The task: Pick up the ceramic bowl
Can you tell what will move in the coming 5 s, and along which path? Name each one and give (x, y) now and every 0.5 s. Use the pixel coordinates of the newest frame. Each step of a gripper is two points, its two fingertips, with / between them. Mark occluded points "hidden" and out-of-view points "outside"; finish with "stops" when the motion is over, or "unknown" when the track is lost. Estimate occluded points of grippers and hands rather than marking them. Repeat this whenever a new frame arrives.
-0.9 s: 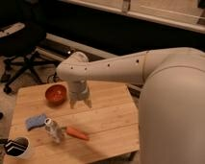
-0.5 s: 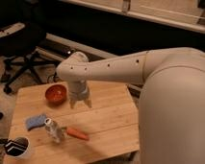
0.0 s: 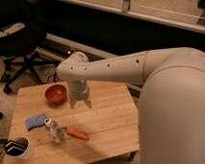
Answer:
robot's right gripper: (71, 108)/(91, 105) (71, 108)/(91, 105) (71, 108)/(91, 105) (70, 98)/(89, 96) (68, 86)/(86, 84) (61, 86)/(78, 85) (58, 87)/(74, 86) (55, 89)/(71, 87) stops

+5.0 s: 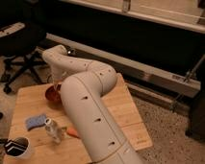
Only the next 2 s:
robot's right gripper: (55, 90)/(70, 88) (55, 90)/(70, 88) (55, 90)/(70, 88) (62, 91)/(72, 89) (67, 90)/(68, 90)

